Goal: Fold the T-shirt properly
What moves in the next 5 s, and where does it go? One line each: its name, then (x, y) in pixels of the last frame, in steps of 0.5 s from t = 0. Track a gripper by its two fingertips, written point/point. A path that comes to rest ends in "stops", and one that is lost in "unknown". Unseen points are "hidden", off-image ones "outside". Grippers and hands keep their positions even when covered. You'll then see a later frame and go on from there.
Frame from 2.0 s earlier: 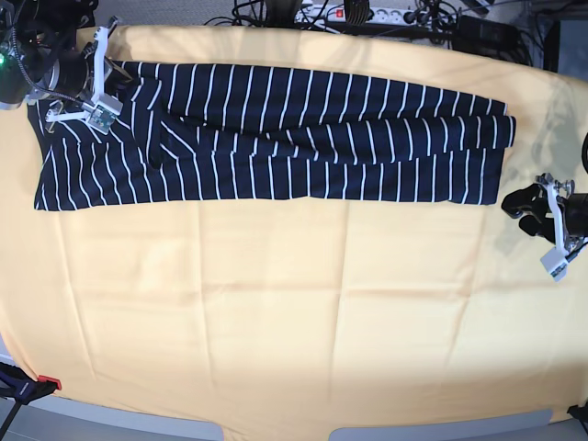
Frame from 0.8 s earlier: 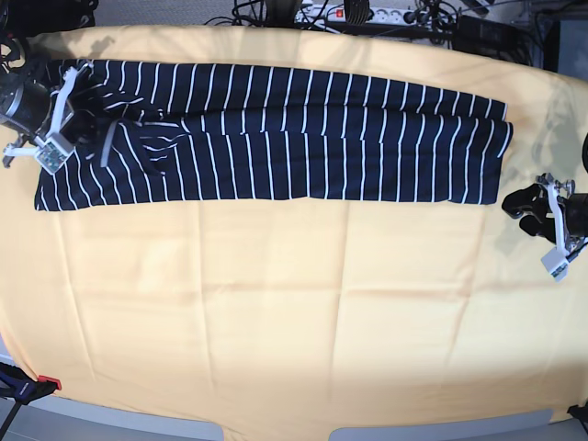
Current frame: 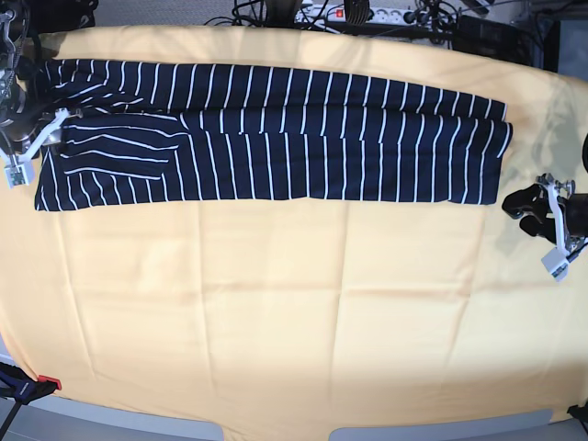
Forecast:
navy striped T-shirt: (263, 137) (263, 137) (263, 137) (263, 137) (263, 137) (263, 137) (270, 147) (280, 146) (255, 144) (236, 143) (229, 142)
robot's left gripper: (520, 227)/(504, 208) (567, 273)/(550, 263) (566, 198)/(553, 200) (522, 166)/(508, 160) (491, 162)/(478, 158) (478, 156)/(476, 155) (493, 189)/(491, 189) (502, 184)/(500, 184) (438, 183)/(436, 182) (357, 182)/(355, 179) (320, 171)/(315, 161)
robot's right gripper: (66, 157)/(42, 160) (117, 153)/(116, 154) (119, 145)/(118, 146) (119, 155)/(118, 155) (120, 153)/(119, 153) (121, 152)/(120, 153) (125, 163)/(123, 164) (129, 162)/(118, 168) stops

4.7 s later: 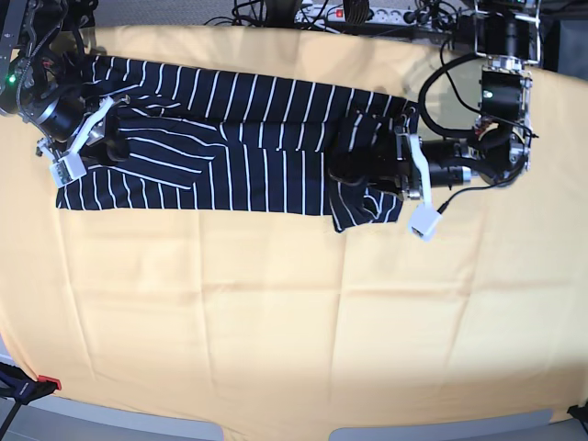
navy striped T-shirt: (230, 142) (228, 142) (226, 142) (226, 142) (226, 142) (226, 143) (227, 146) (190, 157) (165, 164) (196, 164) (226, 164)
robot's left gripper: (337, 176)/(335, 173) (311, 179)/(301, 161) (341, 188)/(341, 188) (337, 167)/(337, 166) (342, 166)/(341, 166) (340, 166)/(340, 166) (355, 202)/(355, 201) (414, 212)/(414, 211) (411, 187)/(411, 187) stops
robot's right gripper: (130, 162)/(119, 167) (130, 162)/(119, 168) (129, 188)/(113, 196) (75, 162)/(46, 164) (83, 135)/(64, 133) (105, 135)/(90, 134) (94, 161)/(91, 161) (32, 177)/(28, 178) (57, 204)/(52, 205) (170, 192)/(166, 195) (264, 186)/(259, 190)

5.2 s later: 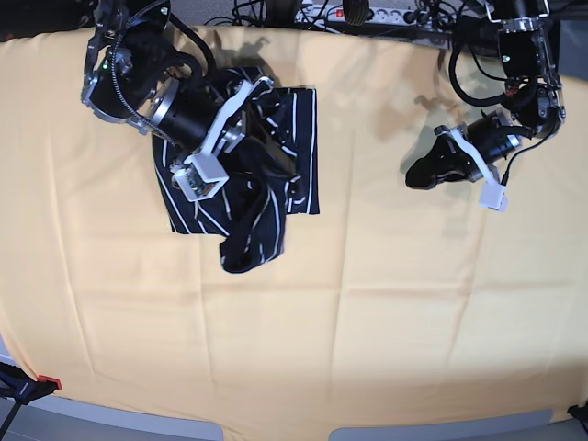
navy striped T-shirt: (239, 164) (248, 161) (254, 160) (254, 160) (254, 160) (254, 160) (254, 160) (254, 160) (254, 160) (251, 170) (263, 188)
robot's left gripper: (411, 185)/(411, 185) (411, 186)/(411, 186) (402, 176)/(402, 175) (377, 161)/(377, 161) (304, 88)/(304, 88) (336, 132)/(333, 123) (351, 154)/(349, 145) (294, 93)/(294, 92) (306, 96)/(306, 95) (311, 131)/(310, 130) (346, 187)/(346, 186)
robot's right gripper: (292, 175)/(288, 180) (351, 154)/(324, 196) (297, 156)/(270, 192) (297, 108)/(273, 144) (262, 149)/(234, 184) (231, 186)/(200, 219) (198, 238)/(170, 263) (183, 267)/(182, 268) (192, 227)/(191, 228) (186, 208)/(185, 209) (194, 182)/(193, 183)

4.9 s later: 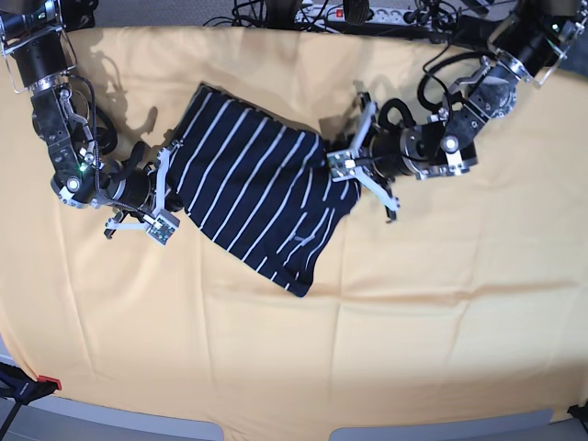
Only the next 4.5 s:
navy striped T-shirt: (261, 186) (269, 194) stops
robot's left gripper: (337, 174)/(337, 174) (338, 235)/(338, 234) (359, 302)/(359, 301) (347, 272)/(347, 272) (308, 206)/(308, 206) (320, 183)/(320, 182) (340, 217)/(340, 217) (352, 193)/(352, 193) (358, 147)/(357, 147) (387, 71)/(387, 71)
robot's right gripper: (192, 188)/(191, 189) (216, 133)/(216, 134) (220, 119)/(219, 120) (172, 160)/(170, 161) (253, 135)/(252, 136) (219, 126)/(218, 127) (178, 164)/(176, 165) (138, 212)/(136, 212) (152, 147)/(151, 149) (105, 69)/(104, 70)

